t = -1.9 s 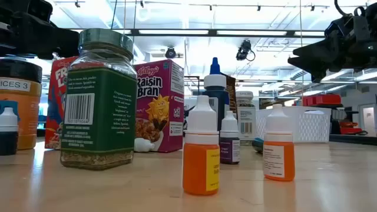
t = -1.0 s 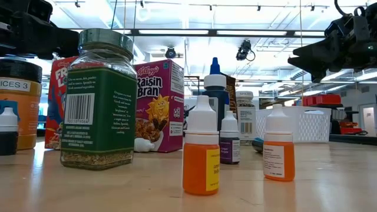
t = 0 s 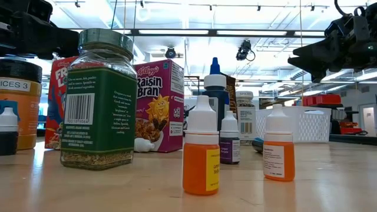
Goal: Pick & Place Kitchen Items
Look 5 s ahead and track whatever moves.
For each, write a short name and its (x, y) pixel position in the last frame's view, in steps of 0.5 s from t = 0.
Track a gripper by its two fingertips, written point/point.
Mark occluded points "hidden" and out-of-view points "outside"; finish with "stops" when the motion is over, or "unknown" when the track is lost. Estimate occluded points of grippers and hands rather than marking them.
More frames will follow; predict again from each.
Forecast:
robot's left gripper: (94, 43)/(78, 37) (94, 43)/(78, 37) (94, 43)/(78, 37) (94, 43)/(78, 37) (94, 43)/(78, 37) (94, 39)/(78, 33) (88, 25)/(68, 13) (96, 20)/(82, 5) (115, 18)/(103, 2) (118, 52)/(99, 37) (104, 77)/(89, 66)
robot's right gripper: (292, 54)/(287, 62) (292, 54)/(288, 62) (292, 54)/(287, 62) (292, 54)/(288, 62) (292, 54)/(288, 62) (292, 55)/(287, 62) (288, 54)/(286, 57) (304, 20)/(307, 27) (291, 6)/(287, 17) (261, 31)/(260, 41) (262, 25)/(261, 35)

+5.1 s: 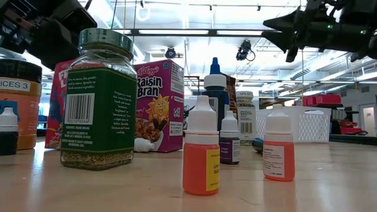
red Froot Loops box: (74, 104) (96, 47) (111, 40) (121, 67) (125, 98) (124, 108) (124, 112) (124, 112) hidden hidden hidden
purple Raisin Bran box: (157, 106) (168, 106) (173, 106) stops
robot's left gripper: (102, 76)/(91, 68) (102, 37)/(101, 36) outside (154, 33)/(154, 33) (156, 81)/(156, 81) (149, 96)/(150, 96) (143, 94)/(147, 94) (157, 84)/(162, 84) (192, 53)/(194, 51) (186, 37)/(186, 28) (161, 59)/(162, 50)

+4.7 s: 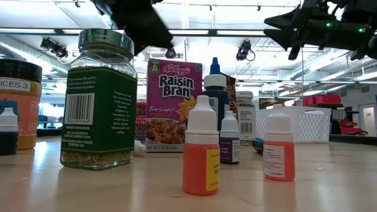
purple Raisin Bran box: (174, 106) (175, 107) (180, 105) (189, 82) (186, 60) (168, 80) (150, 99) (139, 112) (139, 114) stops
robot's left gripper: (168, 49)/(168, 42) (162, 71)/(163, 61) (165, 81)/(165, 80) (185, 49)/(185, 49) (177, 34)/(177, 34) (158, 78)/(158, 79) (150, 94)/(151, 94) (147, 95)/(150, 95) (160, 79)/(164, 79) (167, 40)/(170, 40) (132, 6)/outside

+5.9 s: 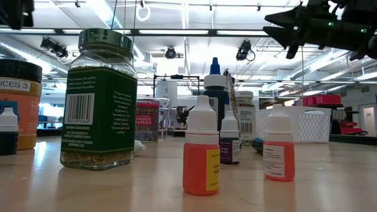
dark red cereal box: hidden hidden hidden hidden hidden (21, 61) (82, 64) (121, 66) (124, 92) (124, 111) (122, 115)
robot's left gripper: (13, 28)/(10, 18) outside outside outside outside outside (83, 34)/(84, 34) (122, 50)/(122, 50) (127, 73)/(128, 73) (125, 92)/(127, 92) (115, 89)/(122, 91)

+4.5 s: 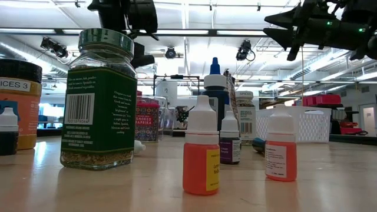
robot's left gripper: (125, 92)/(127, 92) (115, 89)/(122, 91) (117, 87)/(123, 90) (121, 64)/(126, 65) (139, 47)/(142, 47) (167, 29)/(166, 25) (167, 30)/(166, 26) (168, 30)/(166, 26) (175, 23)/(174, 21) (177, 22)/(176, 21) (177, 21)/(176, 19)
robot's right gripper: (264, 20)/(263, 31) (264, 20)/(263, 31) (264, 20)/(263, 31) (263, 23)/(262, 33) (263, 19)/(261, 29) (254, 4)/(249, 16) outside outside outside outside outside

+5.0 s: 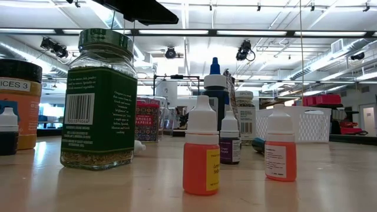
green Apple Jacks box: hidden (320, 58) (245, 62) (223, 73) (201, 83) (195, 91) (198, 94) (199, 97) (196, 91) (169, 69) (148, 69)
brown cereal box: (225, 107) (225, 107) (210, 111) (197, 123) (185, 136) (180, 141) stops
robot's left gripper: (177, 21)/(176, 19) (177, 21)/(176, 18) outside outside (196, 41)/(198, 37) (204, 65)/(207, 63) (207, 63)/(210, 60) (200, 73)/(200, 73) (197, 69)/(197, 69) (162, 33)/(163, 33) (142, 69)/(142, 68)
robot's right gripper: outside (342, 40)/(342, 41) (271, 53)/(271, 53) (228, 40)/(228, 40) (213, 75)/(213, 75) (218, 78)/(218, 78) (215, 75)/(215, 75) (215, 75)/(214, 75) (216, 71)/(215, 69) (243, 54)/(242, 54) (234, 49)/(234, 50)

